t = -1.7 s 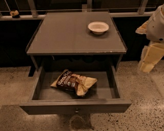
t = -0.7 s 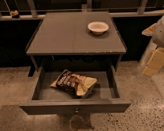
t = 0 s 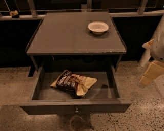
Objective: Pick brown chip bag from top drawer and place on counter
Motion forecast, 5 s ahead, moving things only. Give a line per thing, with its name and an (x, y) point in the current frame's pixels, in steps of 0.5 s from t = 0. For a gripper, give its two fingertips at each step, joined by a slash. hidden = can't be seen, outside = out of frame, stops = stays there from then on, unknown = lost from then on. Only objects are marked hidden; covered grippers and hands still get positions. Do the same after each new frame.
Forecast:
robot gripper: (143, 46)/(141, 86) (133, 54)/(132, 90) (121, 58)/(122, 91) (109, 60)/(110, 92) (97, 63)/(99, 92) (90, 67)/(92, 96) (83, 72)/(85, 100) (78, 73)/(80, 100) (76, 69)/(79, 95) (76, 71)/(77, 95) (76, 74)/(76, 95)

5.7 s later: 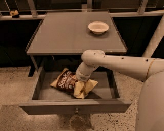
brown chip bag: (74, 83) (74, 83) (74, 83) (75, 82) (75, 80) (77, 78) (81, 73) (85, 69) (87, 64) (88, 54) (89, 45)
robot gripper: (76, 78)/(76, 96) (76, 84)/(75, 95) (76, 86)/(75, 94) (77, 85)/(77, 92) (79, 83)/(78, 90) (81, 81)/(80, 87) (85, 77)/(84, 83) (89, 73)/(88, 78) (92, 69)/(91, 74) (93, 59)/(92, 65) (94, 50)/(92, 55)

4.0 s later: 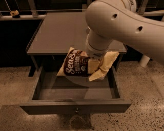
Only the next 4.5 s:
brown chip bag: (87, 64) (88, 54) (89, 45) (89, 36) (87, 31) (87, 32) (87, 34) (87, 36) stops
robot gripper: (92, 69)/(91, 74) (93, 59)/(92, 65) (94, 50)/(92, 55) (93, 41)/(92, 46) (91, 35)/(90, 40) (91, 35)/(90, 41) (91, 37)/(89, 42) (91, 39)/(89, 44) (90, 39)/(89, 45) (90, 37)/(89, 46)

